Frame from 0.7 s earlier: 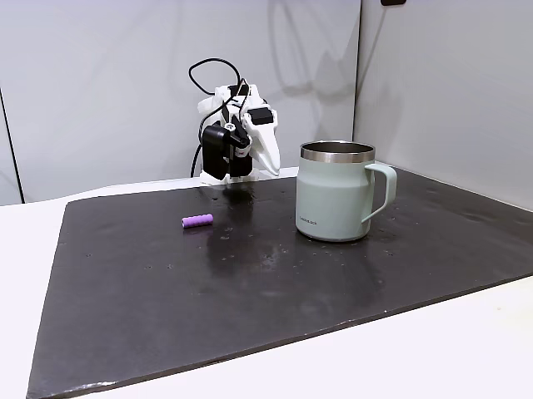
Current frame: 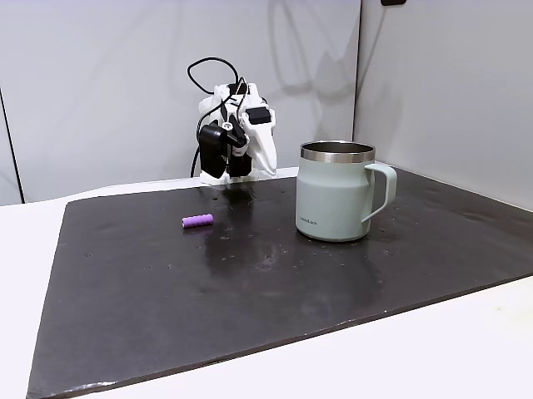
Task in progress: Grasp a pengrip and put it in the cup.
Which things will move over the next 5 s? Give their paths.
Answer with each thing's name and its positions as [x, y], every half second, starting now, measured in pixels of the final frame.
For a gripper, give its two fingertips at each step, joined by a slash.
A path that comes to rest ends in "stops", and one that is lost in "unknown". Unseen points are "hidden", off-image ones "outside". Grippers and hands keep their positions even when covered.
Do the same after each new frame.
purple pen grip: [197, 221] [197, 221] [197, 221] [197, 221] [197, 221] [196, 219] [192, 203] [182, 132] [203, 82] [279, 95] [324, 107]
white robot gripper: [274, 174]/[271, 172] [249, 156]/[246, 156] [223, 138]/[221, 140] [206, 150]/[203, 152] [203, 193]/[197, 189] [202, 220]/[196, 211] [194, 206]/[192, 200] [184, 134]/[184, 129] [205, 82]/[204, 79] [283, 97]/[278, 93] [328, 108]/[320, 105]

